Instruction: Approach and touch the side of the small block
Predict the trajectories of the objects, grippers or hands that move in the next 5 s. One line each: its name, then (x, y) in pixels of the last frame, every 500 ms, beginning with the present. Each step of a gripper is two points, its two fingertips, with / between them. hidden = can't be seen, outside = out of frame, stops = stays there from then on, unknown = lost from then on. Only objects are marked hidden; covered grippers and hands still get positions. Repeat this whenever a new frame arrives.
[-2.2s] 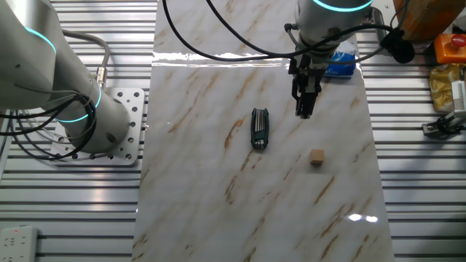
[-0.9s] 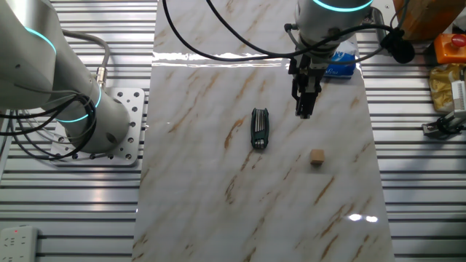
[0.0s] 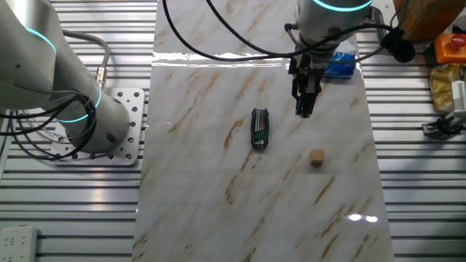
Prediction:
gripper: (297, 74)/(301, 112) (295, 86)/(298, 105) (297, 93)/(298, 99) (296, 96)/(296, 96) (297, 95)/(297, 95) (303, 97)/(303, 97) (318, 109)/(318, 109) (330, 134)/(330, 134) (327, 138)/(327, 138) (321, 140)/(321, 140) (320, 145)/(320, 145)

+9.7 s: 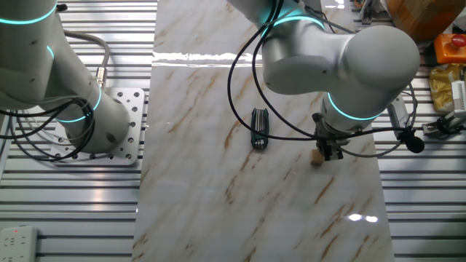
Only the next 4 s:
gripper: (321, 147)/(321, 147) (321, 147)/(321, 147) (321, 147)/(321, 147) (321, 147)/(321, 147) (323, 141)/(323, 141) (324, 124)/(324, 124) (324, 106)/(324, 106) (320, 93)/(320, 93) (320, 93)/(320, 93)

